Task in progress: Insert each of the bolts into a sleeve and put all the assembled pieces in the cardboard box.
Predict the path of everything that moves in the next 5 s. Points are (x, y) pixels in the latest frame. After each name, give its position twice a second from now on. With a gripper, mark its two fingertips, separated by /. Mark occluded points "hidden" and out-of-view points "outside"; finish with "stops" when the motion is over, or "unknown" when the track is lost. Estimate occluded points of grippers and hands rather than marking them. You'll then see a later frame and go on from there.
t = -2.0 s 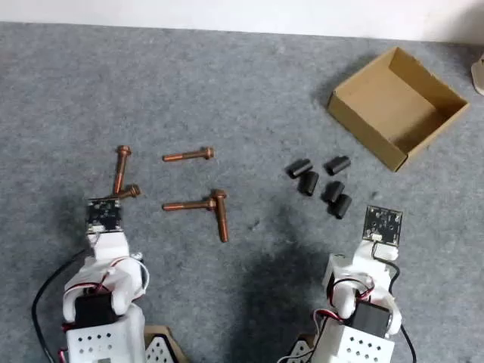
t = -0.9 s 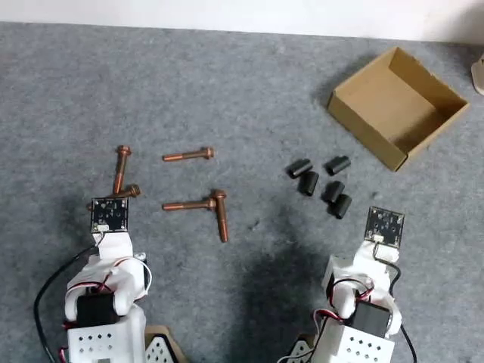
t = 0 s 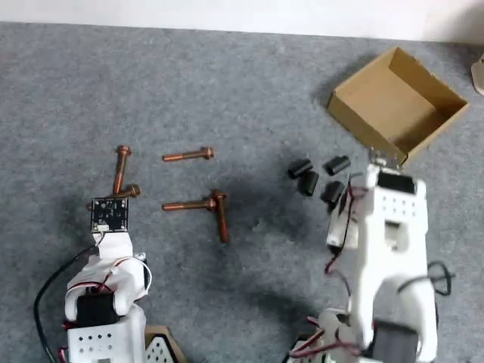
black sleeve: (337, 165) (337, 165) (337, 165) (337, 165) (337, 163) (337, 163) (337, 163) (331, 164) (324, 164) (318, 164) (312, 166)
black sleeve: (299, 168) (299, 168) (299, 168) (299, 168) (299, 168) (299, 168) (299, 168) (298, 169) (296, 170) (294, 170) (289, 171)
right gripper: (365, 239)/(358, 237) (361, 219)/(353, 219) (358, 193)/(337, 186) (351, 176)/(326, 159) (349, 166)/(327, 135) (343, 172)/(333, 135) (339, 179)/(333, 146) (335, 177)/(328, 144) (331, 174)/(322, 142) (326, 173)/(317, 141) (317, 173)/(309, 142)

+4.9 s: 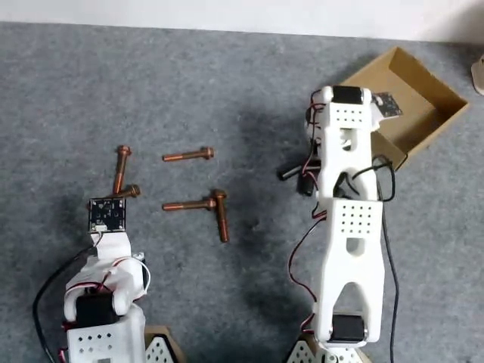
left gripper: (115, 268)/(123, 268) (115, 268)/(123, 268) (115, 268)/(123, 268) (117, 268)/(125, 268) (119, 268)/(127, 268) (118, 265)/(126, 265) (119, 250)/(127, 250) (132, 232)/(138, 236) (146, 224)/(149, 230) (156, 219)/(159, 227) (168, 213)/(171, 221)
right gripper: (319, 173)/(312, 141) (310, 173)/(300, 145) (313, 172)/(307, 157) stops

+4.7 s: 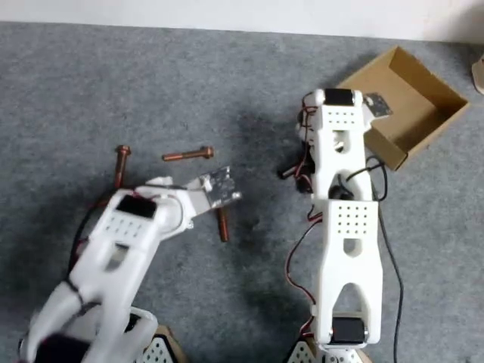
black sleeve: (311, 163) (311, 160) (311, 157) (311, 156) (311, 156) (311, 156) (311, 156) (311, 156) (311, 156) (311, 155) (333, 149)
left gripper: (160, 218)/(163, 225) (173, 209)/(176, 217) (186, 201)/(188, 210) (192, 192)/(194, 203) (193, 194)/(194, 208) (193, 196)/(194, 213) (193, 195)/(195, 214) (194, 194)/(197, 217) (195, 192)/(199, 219) (192, 195)/(195, 207) (174, 196)/(180, 204)
right gripper: (314, 170)/(308, 156) (314, 167)/(308, 153) (314, 164)/(308, 150) (314, 163)/(308, 149) (314, 163)/(308, 149) (314, 163)/(308, 149) (314, 163)/(308, 149) (314, 163)/(308, 149) (314, 163)/(308, 149) (314, 161)/(308, 148) (337, 155)/(330, 142)

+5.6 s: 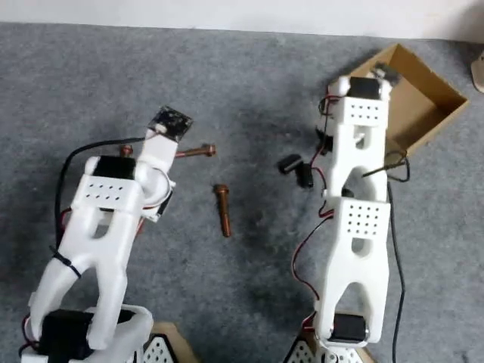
copper bolt: (147, 210) (147, 231) (153, 236) (161, 226) hidden (184, 164) (198, 155) (213, 130) (234, 121) (263, 126) (276, 124)
black sleeve: (326, 144) hidden hidden hidden (357, 181) (359, 190) (346, 190) (319, 178) (298, 171) (284, 171) (282, 172)
left gripper: (147, 196)/(156, 199) (147, 215)/(157, 218) (151, 222)/(161, 224) (158, 212)/(168, 214) (167, 184)/(177, 186) (175, 166)/(186, 168) (193, 150)/(204, 154) (208, 127)/(219, 131) (229, 119)/(241, 123) (258, 126)/(270, 131) (271, 123)/(283, 128)
right gripper: (332, 146)/(320, 137) (360, 113)/(346, 106) (382, 113)/(367, 107) (388, 145)/(371, 141) (369, 177)/(352, 173) (368, 192)/(350, 189) (355, 192)/(337, 189) (327, 178)/(310, 177) (307, 170)/(290, 171) (293, 168)/(275, 172) (291, 169)/(274, 172)

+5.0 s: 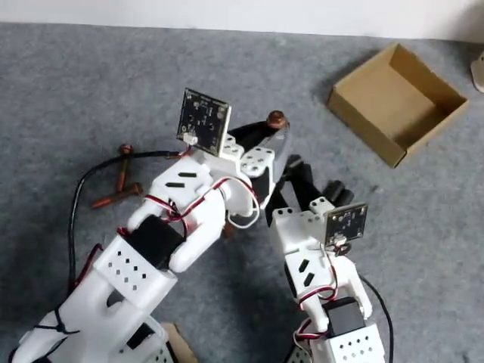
copper bolt: (276, 124) (276, 128) (277, 147) (278, 162) (285, 166) (297, 169) (308, 175) (315, 191) (325, 186) (346, 155) (362, 123)
black sleeve: (282, 172) (280, 172) hidden hidden hidden hidden (307, 181) (314, 196) (324, 192) hidden hidden
left gripper: (271, 123)/(283, 128) (270, 127)/(282, 132) (271, 146)/(283, 152) (262, 156)/(287, 167) (239, 159)/(282, 180) (212, 166)/(272, 198) (189, 174)/(263, 213) (183, 190)/(261, 221) (171, 208)/(246, 219) (168, 211)/(242, 219) (168, 211)/(242, 219)
right gripper: (291, 169)/(274, 172) (288, 170)/(272, 174) (287, 171)/(270, 175) (287, 171)/(270, 175) (294, 172)/(277, 175) (305, 174)/(288, 175) (316, 179)/(299, 178) (322, 194)/(306, 193) (332, 190)/(315, 187) (352, 160)/(336, 157) (369, 129)/(354, 124)

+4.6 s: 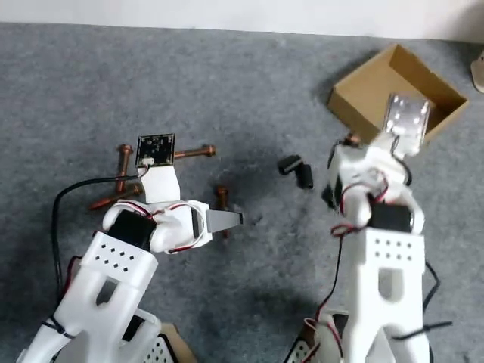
copper bolt: (350, 148) (365, 117) (386, 123) hidden hidden hidden hidden hidden hidden hidden (408, 152)
open cardboard box: (397, 105) (397, 105) (397, 105) (397, 105) (397, 106) (395, 109) (392, 114) (389, 117) stops
right gripper: (357, 154)/(341, 150) (372, 123)/(357, 117) (396, 121)/(382, 113) (406, 127)/(393, 119) (413, 140)/(401, 131) (411, 154)/(397, 143) (411, 158)/(395, 143) (414, 157)/(397, 138) (409, 154)/(389, 132) (384, 149)/(359, 131) (355, 165)/(324, 154)

